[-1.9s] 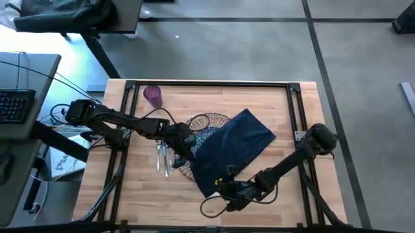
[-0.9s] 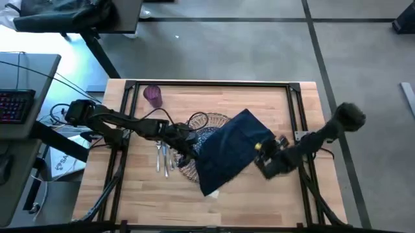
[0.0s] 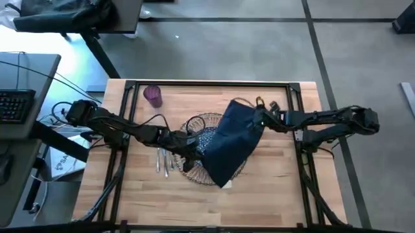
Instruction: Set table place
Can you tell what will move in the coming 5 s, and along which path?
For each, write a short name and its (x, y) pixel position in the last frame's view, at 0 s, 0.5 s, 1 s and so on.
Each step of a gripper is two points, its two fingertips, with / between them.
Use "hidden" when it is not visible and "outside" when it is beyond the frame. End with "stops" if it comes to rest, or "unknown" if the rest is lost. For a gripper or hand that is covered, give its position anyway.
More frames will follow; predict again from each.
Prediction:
dark blue cloth napkin: (232, 142) (236, 140) (242, 137) (243, 137) (243, 137) (243, 137) (245, 143) (248, 152) (252, 151) (259, 141) (262, 135)
left gripper: (205, 156)/(204, 158) (203, 154)/(201, 156) (203, 155)/(202, 157) (201, 156)/(200, 158) (200, 157)/(198, 159) (199, 158)/(198, 160) (198, 159)/(197, 161) (197, 163)/(196, 165) stops
right gripper: (247, 126)/(248, 124) (247, 136)/(248, 134) (247, 137)/(248, 132) (239, 162)/(242, 154) (235, 174)/(239, 166) (235, 176)/(239, 170) (242, 182)/(244, 179) (251, 188)/(253, 184) (257, 171)/(260, 167) (264, 138)/(265, 135) (262, 130)/(263, 126)

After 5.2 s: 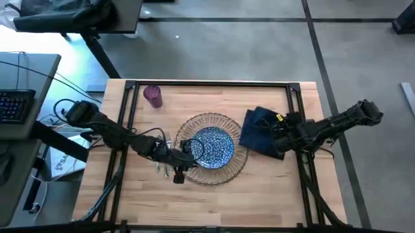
dark blue cloth napkin: (263, 133) (264, 131) (260, 141) (255, 153) (252, 164) (252, 164) (254, 164) (257, 164) (259, 167) (258, 175) (258, 176)
left gripper: (198, 162)/(197, 167) (198, 162)/(197, 167) (198, 162)/(197, 167) (201, 164)/(200, 168) (202, 169)/(200, 173) (207, 178)/(202, 185) (219, 190)/(213, 200) (233, 193)/(228, 204) (234, 198)/(231, 205) (235, 208)/(233, 212) (244, 199)/(242, 203)
right gripper: (261, 126)/(262, 123) (257, 125)/(258, 122) (259, 152)/(261, 149) (259, 184)/(261, 181) (248, 203)/(250, 199) (250, 201)/(252, 198) (254, 206)/(255, 203) (265, 209)/(265, 206) (268, 212)/(269, 208) (270, 215)/(271, 212) (274, 207)/(275, 204)

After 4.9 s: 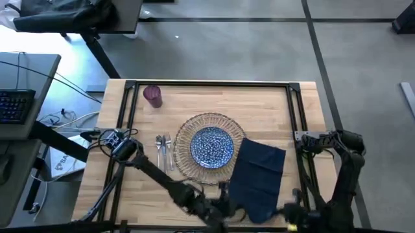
dark blue cloth napkin: (257, 178) (259, 170) (259, 166) (259, 164) (259, 164) (260, 164) (260, 164) (260, 164) (260, 166) (257, 159) (254, 148)
left gripper: (242, 206)/(241, 209) (250, 173)/(249, 177) (255, 150)/(254, 153) (254, 147)/(254, 150) (253, 146)/(252, 150) (246, 158)/(245, 163) (240, 171)/(237, 177) (237, 177)/(234, 182) (237, 177)/(236, 180) (231, 176)/(231, 181) (221, 175)/(222, 183)
right gripper: (275, 213)/(276, 210) (273, 184)/(274, 181) (266, 163)/(268, 160) (265, 156)/(267, 153) (265, 156)/(268, 153) (260, 157)/(264, 151) (255, 157)/(260, 149) (250, 157)/(255, 148) (250, 158)/(252, 153) (249, 156)/(251, 152) (247, 152)/(249, 149)

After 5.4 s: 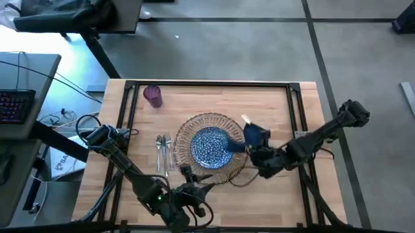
dark blue cloth napkin: (251, 138) (261, 170) (267, 183) (268, 185) (268, 184) (268, 183) (265, 183) (264, 183) (261, 182) stops
left gripper: (213, 175)/(215, 184) (213, 175)/(215, 184) (213, 175)/(216, 184) (213, 175)/(216, 184) (213, 175)/(216, 184) (213, 175)/(216, 184) (214, 173)/(217, 182) (215, 173)/(217, 182) (215, 173)/(217, 182) (230, 181)/(230, 190) (250, 191)/(247, 199)
right gripper: (246, 149)/(248, 146) (263, 181)/(265, 178) (269, 199)/(270, 196) (263, 205)/(266, 200) (256, 208)/(259, 203) (255, 203)/(259, 199) (254, 198)/(258, 195) (254, 197)/(258, 194) (247, 194)/(252, 192) (255, 187)/(259, 184) (267, 180)/(270, 174)

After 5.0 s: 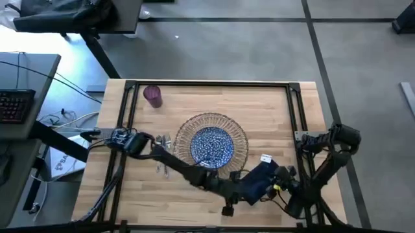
dark blue cloth napkin: (258, 182) (257, 183) (257, 186) (257, 186) (257, 185) (257, 185) (256, 184) (255, 183) (255, 184) (252, 190) (260, 187)
left gripper: (250, 191)/(247, 199) (244, 186)/(243, 191) (247, 193)/(244, 204) (247, 191)/(244, 202) (246, 189)/(244, 196) (243, 188)/(243, 193) (240, 186)/(240, 190) (243, 187)/(243, 190) (250, 191)/(249, 194) (249, 199)/(249, 203) (239, 191)/(239, 196)
right gripper: (267, 180)/(270, 174) (267, 183)/(270, 179) (267, 187)/(269, 183) (267, 187)/(269, 183) (267, 187)/(269, 183) (267, 187)/(269, 183) (267, 187)/(269, 182) (266, 184)/(269, 180) (266, 181)/(268, 177) (267, 185)/(270, 179) (259, 188)/(263, 183)

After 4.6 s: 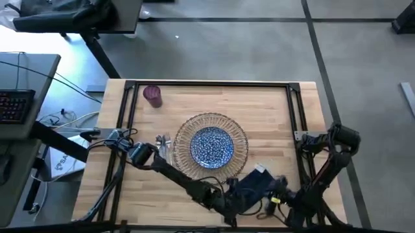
dark blue cloth napkin: (252, 190) (261, 186) (272, 175) (266, 170) (263, 166) (263, 155) (263, 151) stops
left gripper: (250, 198)/(249, 202) (237, 190)/(236, 194) (233, 190)/(233, 194) (231, 190)/(232, 194) (227, 184)/(228, 188) (218, 170)/(220, 177) (212, 155)/(216, 162) (192, 136)/(193, 138) (168, 124)/(168, 126) (162, 125)/(162, 127) (161, 129)/(161, 131)
right gripper: (265, 191)/(268, 183) (258, 187)/(261, 183) (270, 179)/(273, 175) (262, 169)/(266, 164) (261, 163)/(265, 158) (261, 153)/(265, 148) (264, 144)/(267, 138) (265, 138)/(266, 134) (270, 129)/(270, 127) (269, 131)/(269, 129) (265, 134)/(265, 132)

